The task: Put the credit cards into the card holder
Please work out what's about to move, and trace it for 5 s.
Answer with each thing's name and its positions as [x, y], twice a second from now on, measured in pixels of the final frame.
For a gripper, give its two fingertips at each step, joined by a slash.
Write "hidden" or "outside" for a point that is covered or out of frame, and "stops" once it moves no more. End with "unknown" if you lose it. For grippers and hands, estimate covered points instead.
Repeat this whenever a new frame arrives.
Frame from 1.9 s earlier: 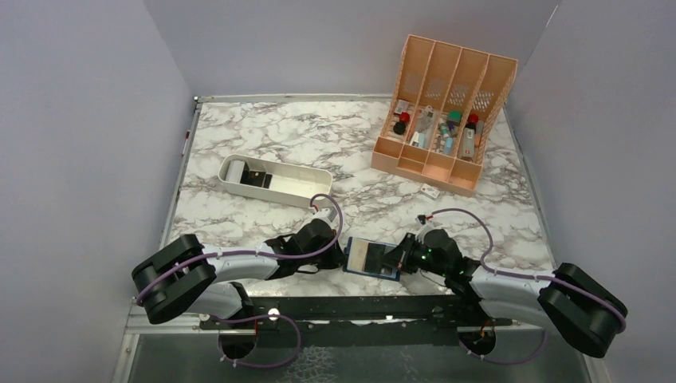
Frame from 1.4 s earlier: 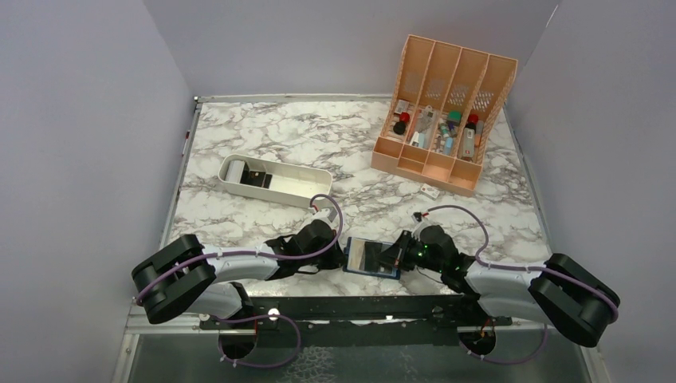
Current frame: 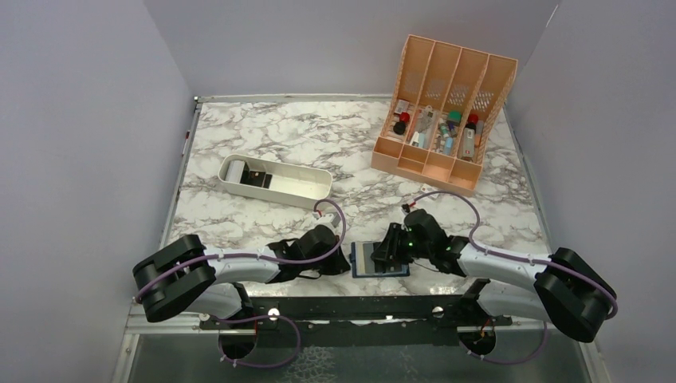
robot's left gripper: [350, 267]/[350, 267] [349, 268]/[349, 268] [353, 260]/[358, 260] [355, 261]/[357, 261] [357, 261]/[358, 261] [357, 257]/[358, 257] [365, 255]/[365, 255] [363, 258]/[363, 258] stops
robot's right gripper: [373, 255]/[381, 257] [384, 253]/[390, 254] [384, 251]/[393, 252] [376, 251]/[386, 252] [368, 253]/[377, 255] [373, 249]/[385, 250] [387, 248]/[405, 250] [387, 251]/[402, 254] [386, 251]/[397, 253] [378, 248]/[390, 250] [377, 251]/[386, 253]

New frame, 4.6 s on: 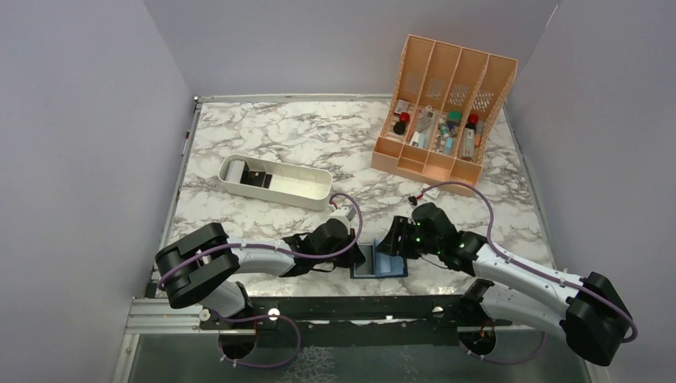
robot's left gripper: [364, 258]/[364, 258] [360, 257]/[361, 257] [346, 240]/[351, 241] [304, 187]/[313, 188] [250, 159]/[266, 162] [234, 165]/[251, 169] [230, 169]/[245, 174] [235, 168]/[239, 169] [244, 164]/[244, 164] [249, 158]/[249, 158] [242, 167]/[242, 167]
robot's right gripper: [377, 249]/[389, 251] [379, 252]/[388, 253] [398, 250]/[408, 252] [386, 235]/[403, 235] [384, 237]/[400, 235] [385, 238]/[399, 235] [389, 237]/[403, 234] [391, 235]/[405, 232] [390, 235]/[404, 232] stops

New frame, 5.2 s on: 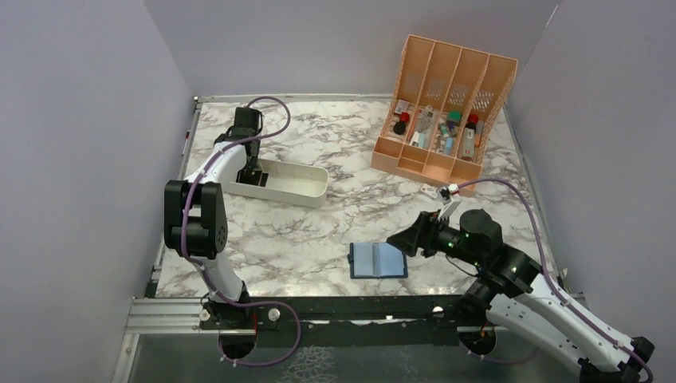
black credit card: hidden hidden hidden hidden hidden hidden hidden hidden [252, 169] [267, 172] [302, 183]
robot's left gripper: [240, 166]/[241, 166] [240, 165]/[240, 165] [236, 164]/[245, 166] [231, 166]/[240, 168] [234, 163]/[238, 164] [233, 163]/[238, 164] [236, 164]/[236, 164] [242, 159]/[242, 159] [250, 149]/[250, 149] [266, 151]/[266, 151] [299, 169]/[299, 169]

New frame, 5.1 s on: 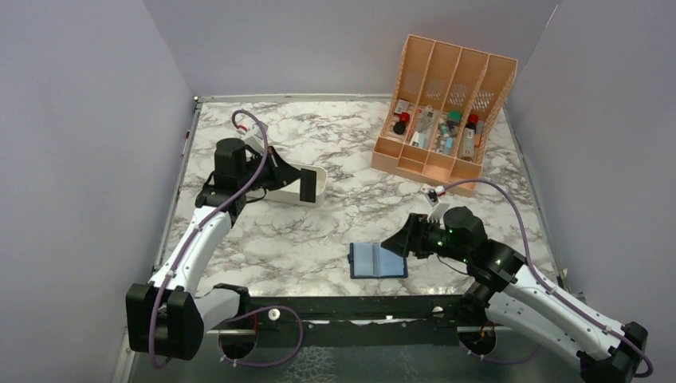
black credit card: [307, 185] [343, 220] [362, 245] [362, 248] [363, 254] [363, 255] [363, 257] [366, 259] stops
robot's left gripper: [303, 172]/[303, 172] [339, 210]/[339, 210] [358, 233]/[358, 233] [355, 235]/[355, 235] [358, 243]/[358, 243] [357, 245]/[357, 245] [357, 246]/[357, 246] [359, 247]/[359, 247] [363, 248]/[365, 248] [363, 250]/[369, 248] [357, 256]/[368, 255]
robot's right gripper: [383, 243]/[396, 243] [390, 249]/[405, 250] [394, 253]/[409, 255] [392, 257]/[401, 258] stops

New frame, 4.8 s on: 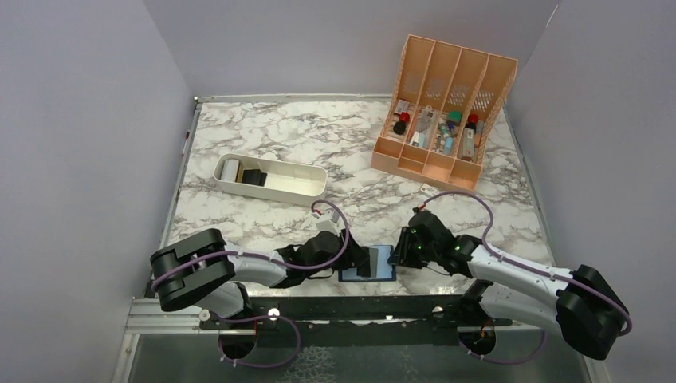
robot's left gripper: [359, 255]/[368, 254] [357, 260]/[369, 260] [361, 263]/[374, 263] [365, 264]/[378, 264] [366, 261]/[379, 262] [348, 222]/[371, 226] [271, 166]/[304, 170] [222, 164]/[248, 167] [228, 161]/[246, 166] [227, 171]/[240, 176] [230, 168]/[235, 170]
robot's right gripper: [389, 260]/[396, 261] [390, 261]/[397, 263] [388, 265]/[395, 267] [385, 265]/[391, 267] [385, 265]/[394, 267] [383, 257]/[400, 260] [379, 245]/[402, 246] stops

